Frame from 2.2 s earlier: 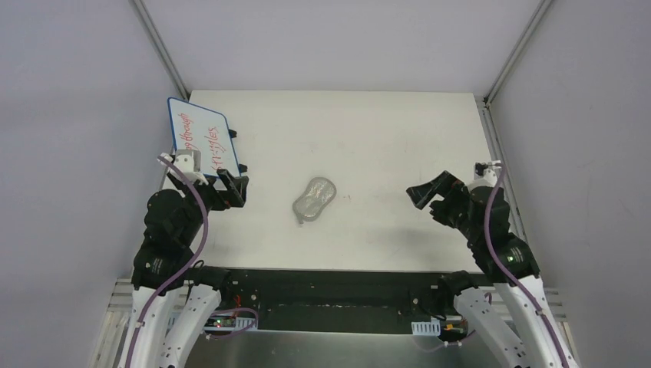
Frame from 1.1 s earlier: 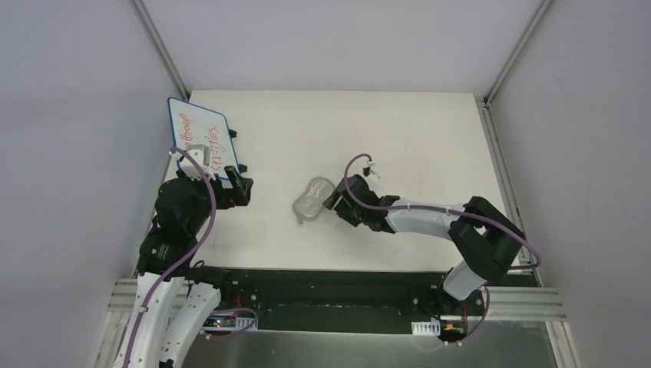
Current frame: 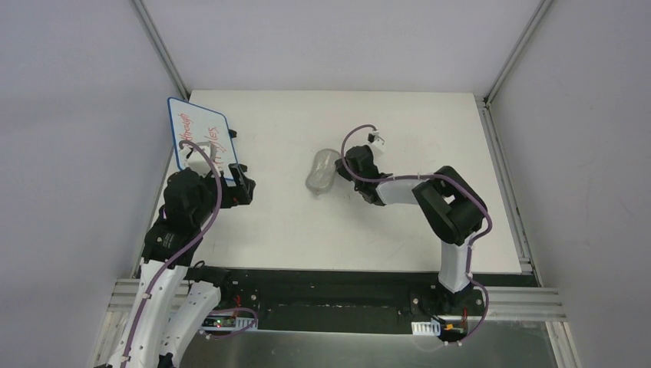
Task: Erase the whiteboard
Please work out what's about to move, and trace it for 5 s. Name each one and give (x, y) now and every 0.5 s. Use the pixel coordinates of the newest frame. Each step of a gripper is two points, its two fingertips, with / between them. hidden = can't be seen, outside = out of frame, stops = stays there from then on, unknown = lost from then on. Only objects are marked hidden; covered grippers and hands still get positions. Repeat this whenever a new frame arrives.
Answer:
blue-framed whiteboard: (203, 141) (203, 141) (203, 141) (203, 141) (203, 141) (203, 141) (204, 141) (212, 143) (243, 150) (274, 155) (280, 154)
gray sponge: (323, 171) (327, 159) (339, 169) (343, 167) (345, 165) (344, 164) (344, 164) (345, 164) (351, 163) (358, 163) (362, 164)
left gripper: (254, 183)/(232, 165) (261, 184)/(250, 159) (259, 173)/(249, 159) (253, 170)/(241, 163) (250, 172)/(237, 166) (250, 171)/(238, 166) (249, 171)/(238, 168) (253, 176)/(244, 173) (276, 192)/(267, 187) (304, 202)/(293, 197) (302, 192)/(289, 177)
right gripper: (336, 163)/(338, 168) (338, 148)/(340, 152) (349, 156)/(351, 159) (354, 154)/(355, 157) (356, 152)/(357, 155) (355, 152)/(356, 155) (354, 151)/(355, 155) (355, 151)/(356, 154) (362, 151)/(363, 154) (369, 152)/(370, 155) (373, 152)/(374, 156)

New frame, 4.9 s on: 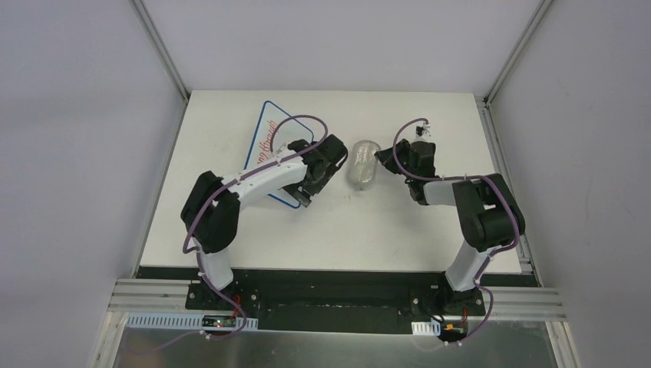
gray sponge: (363, 164) (359, 168) (359, 186) (359, 188) (359, 188) (358, 186) (357, 182) (322, 141) (302, 134) (297, 134) (278, 133)
left gripper: (308, 203)/(295, 194) (278, 147)/(263, 109) (264, 147)/(247, 109) (263, 152)/(241, 115) (265, 150)/(242, 113) (265, 149)/(240, 113) (264, 149)/(239, 113) (255, 145)/(228, 110) (252, 147)/(227, 114) (254, 149)/(231, 119) (255, 150)/(252, 145)
right gripper: (374, 152)/(375, 156) (368, 153)/(369, 157) (363, 172)/(370, 176) (352, 172)/(369, 177) (340, 189)/(363, 190) (341, 196)/(362, 196) (348, 192)/(360, 193) (315, 135)/(320, 140) (295, 127)/(298, 132) (288, 128)/(291, 134) (269, 130)/(272, 135)

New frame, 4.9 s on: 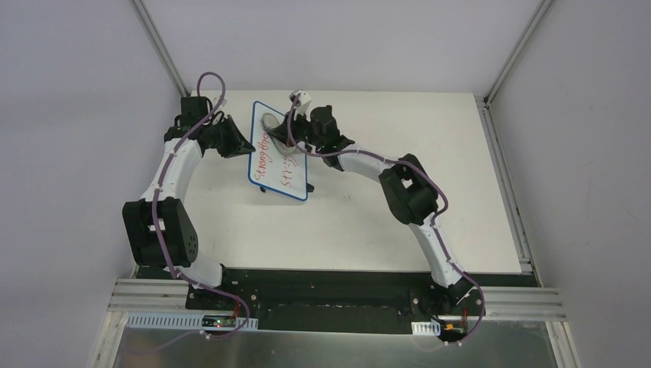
gray sponge: (280, 134) (268, 125) (294, 126) (277, 124) (269, 124) (268, 123) (276, 122) (266, 134) (273, 142) (281, 147) (285, 153)
right gripper: (271, 131)/(274, 136) (258, 123)/(262, 128) (283, 121)/(286, 126) (267, 119)/(270, 124) (258, 120)/(261, 125) (257, 121)/(260, 126) (266, 119)/(270, 124) (257, 131)/(260, 136) (263, 139)/(266, 144) (271, 142)/(274, 148) (275, 148)/(278, 153)

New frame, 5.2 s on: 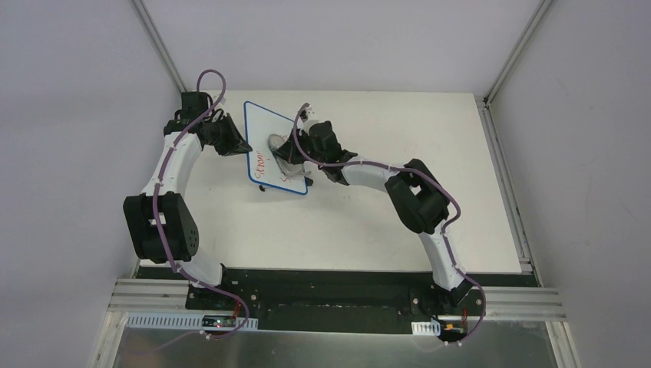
gray sponge: (286, 156) (281, 155) (274, 155) (273, 156) (277, 161) (280, 164) (277, 164) (268, 165) (263, 168) (267, 172) (268, 178)
right gripper: (276, 150)/(279, 156) (271, 150)/(274, 155) (263, 149)/(266, 155) (261, 152)/(264, 157) (265, 156)/(268, 161) (268, 159)/(271, 165) (266, 161)/(269, 166) (258, 162)/(261, 168) (252, 164)/(255, 170) (256, 169)/(259, 174) (257, 177)/(260, 182)

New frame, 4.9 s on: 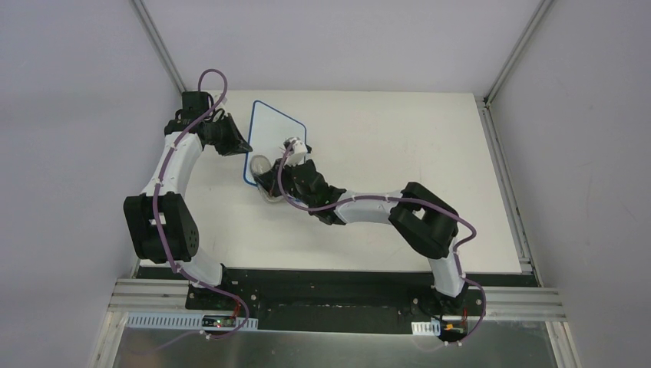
gray sponge: (267, 178) (269, 180) (265, 179) (262, 177) (263, 175) (274, 178) (270, 179) (266, 174) (293, 173) (297, 173) (304, 171)
right gripper: (256, 177)/(259, 182) (258, 178)/(261, 183) (255, 178)/(258, 183) (252, 176)/(255, 181) (253, 174)/(256, 179) (263, 177)/(267, 182) (260, 177)/(263, 182) (256, 171)/(259, 176) (282, 167)/(285, 172) (286, 167)/(289, 172) (294, 166)/(297, 171)

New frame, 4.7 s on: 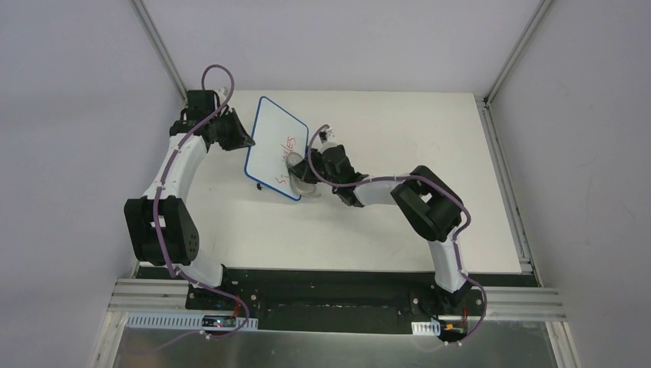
gray sponge: (301, 174) (306, 169) (310, 165) (308, 160) (299, 154) (290, 148) (293, 153) (293, 157) (283, 149) (288, 147) (286, 141)
left gripper: (255, 145)/(253, 141) (255, 145)/(253, 141) (254, 144)/(252, 140) (256, 145)/(253, 141) (259, 146)/(254, 142) (262, 147)/(255, 143) (264, 152)/(257, 148) (262, 161)/(255, 156) stops
right gripper: (291, 169)/(294, 174) (296, 164)/(299, 169) (301, 159)/(304, 164) (299, 155)/(302, 160) (290, 149)/(293, 154) (281, 142)/(284, 147) (284, 145)/(287, 150) (283, 149)/(286, 155) (272, 143)/(275, 148) (278, 141)/(281, 146) (276, 135)/(279, 141)

